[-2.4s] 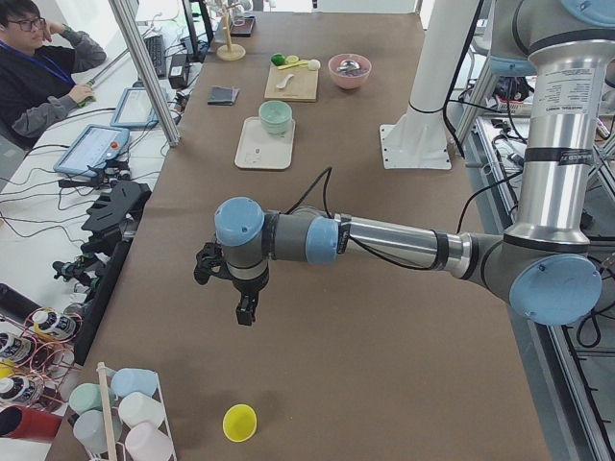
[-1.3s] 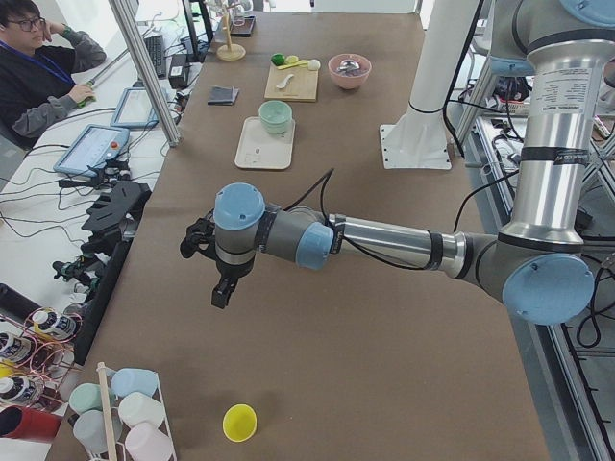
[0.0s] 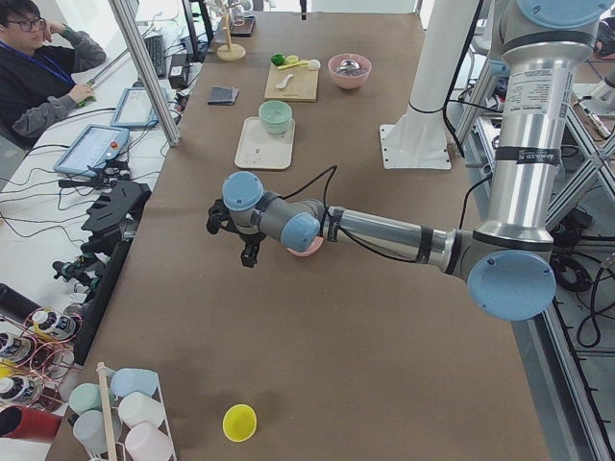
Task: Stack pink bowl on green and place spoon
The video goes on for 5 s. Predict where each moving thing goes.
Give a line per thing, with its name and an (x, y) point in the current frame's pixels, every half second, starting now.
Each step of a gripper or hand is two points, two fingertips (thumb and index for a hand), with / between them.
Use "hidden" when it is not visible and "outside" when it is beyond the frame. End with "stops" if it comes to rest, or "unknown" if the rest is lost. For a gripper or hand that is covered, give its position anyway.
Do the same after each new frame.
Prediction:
small pink bowl: (304, 241) (303, 241) (302, 241) (300, 238) (294, 220) (288, 203) (278, 146) (275, 118) (273, 100) (275, 104) (276, 107)
robot's left gripper: (265, 258)/(273, 231) (290, 258)/(297, 233) (297, 261)/(303, 240) (299, 256)/(301, 249) (299, 249)/(300, 248) (287, 218)/(287, 217) (274, 160)/(274, 159) (283, 120)/(283, 120) (274, 113)/(274, 113) (278, 118)/(277, 117) (278, 117)/(278, 117)
robot's right gripper: (302, 26)/(302, 17) (301, 39)/(302, 29) stops

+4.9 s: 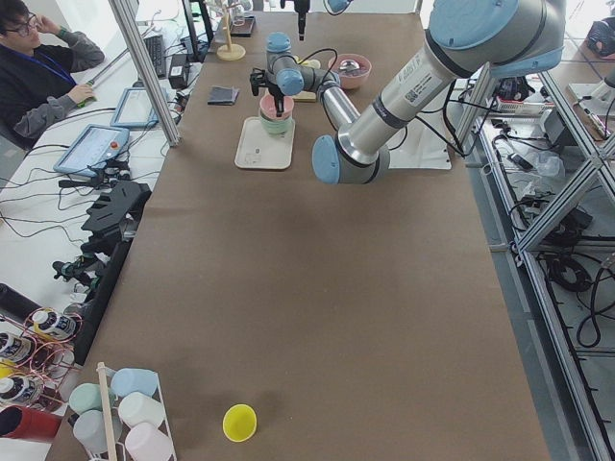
hand on the left: (43, 34)/(34, 24) (42, 28)/(32, 18) (43, 24)/(34, 13) (46, 21)/(37, 8) stops
robot's left gripper: (279, 117)/(279, 117) (276, 120)/(275, 120) (278, 121)/(278, 121) (278, 122)/(278, 121) (277, 122)/(277, 122) (277, 123)/(277, 122) (274, 126)/(274, 116) (263, 149)/(266, 130) (238, 213)/(250, 192) (210, 294)/(232, 270) (210, 308)/(233, 283)
robot's right gripper: (300, 40)/(301, 31) (300, 40)/(301, 31) (300, 40)/(301, 31) (300, 40)/(301, 31) (300, 40)/(301, 31) (300, 40)/(301, 31) (300, 41)/(301, 31) (299, 46)/(298, 36) (295, 55)/(290, 43) (289, 62)/(279, 52) (283, 76)/(271, 68)

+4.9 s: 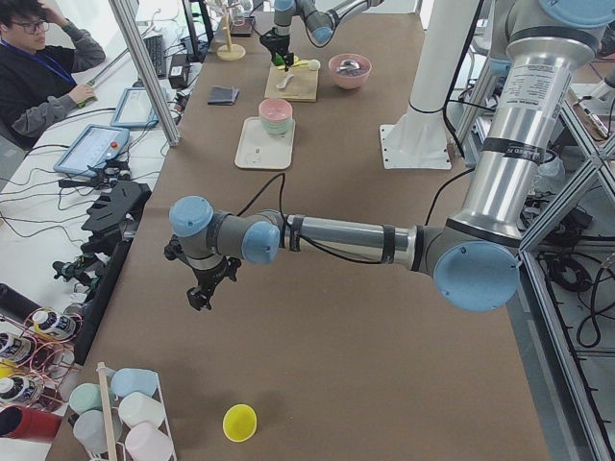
white spoon: (284, 82) (284, 82) (284, 82) (284, 82) (284, 82) (283, 82) (282, 86) (281, 93) (281, 99) (281, 105) (281, 111)
robot's right gripper: (284, 73)/(272, 64) (286, 79)/(275, 73) (288, 79)/(278, 74) (288, 80)/(280, 77) (287, 81)/(281, 78) (284, 80)/(283, 79) (284, 72)/(283, 71) (289, 79)/(289, 78) (286, 100)/(286, 100) (284, 108)/(284, 107) (284, 109)/(284, 108)

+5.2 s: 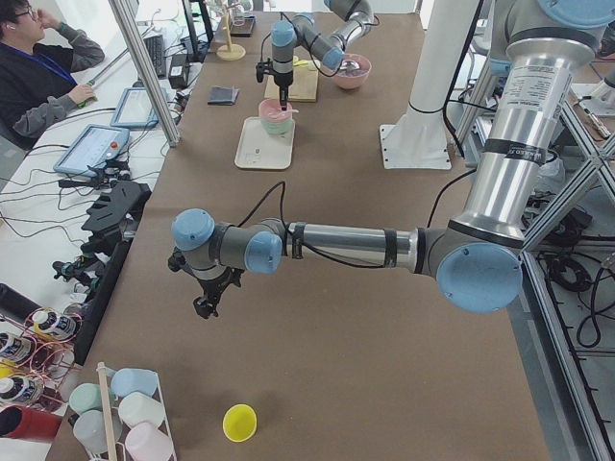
robot's left gripper: (216, 313)/(237, 287) (216, 313)/(237, 287) (224, 327)/(242, 298) (249, 336)/(258, 299) (260, 339)/(266, 302) (258, 339)/(264, 302) (255, 339)/(262, 301) (252, 338)/(261, 301) (252, 343)/(262, 306) (249, 340)/(260, 303) (248, 339)/(260, 303)
robot's right gripper: (282, 109)/(283, 107) (278, 110)/(278, 96) (269, 97)/(270, 84) (261, 72)/(263, 61) (264, 44)/(265, 34) (280, 13)/(280, 5) (297, 2)/outside outside stops

